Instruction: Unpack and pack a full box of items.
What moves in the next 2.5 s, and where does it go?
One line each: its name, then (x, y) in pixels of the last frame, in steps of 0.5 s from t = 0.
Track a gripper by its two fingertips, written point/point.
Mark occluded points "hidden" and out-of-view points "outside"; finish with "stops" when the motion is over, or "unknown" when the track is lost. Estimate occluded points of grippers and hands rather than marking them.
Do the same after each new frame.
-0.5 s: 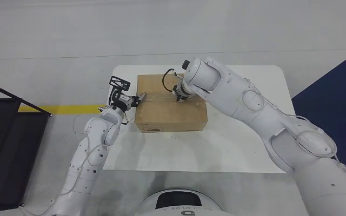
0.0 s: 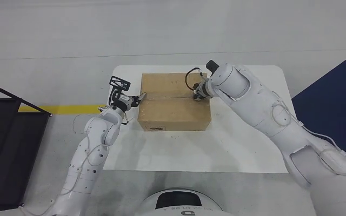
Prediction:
robot's left gripper: (118, 83)/(146, 94) (118, 83)/(146, 94) (118, 83)/(146, 94) (101, 79)/(132, 83) (93, 81)/(124, 83) (93, 81)/(124, 83)
robot's right gripper: (195, 93)/(195, 93) (209, 95)/(209, 95) (219, 95)/(219, 95) (215, 79)/(214, 79) (217, 67)/(210, 94) (218, 66)/(210, 95)

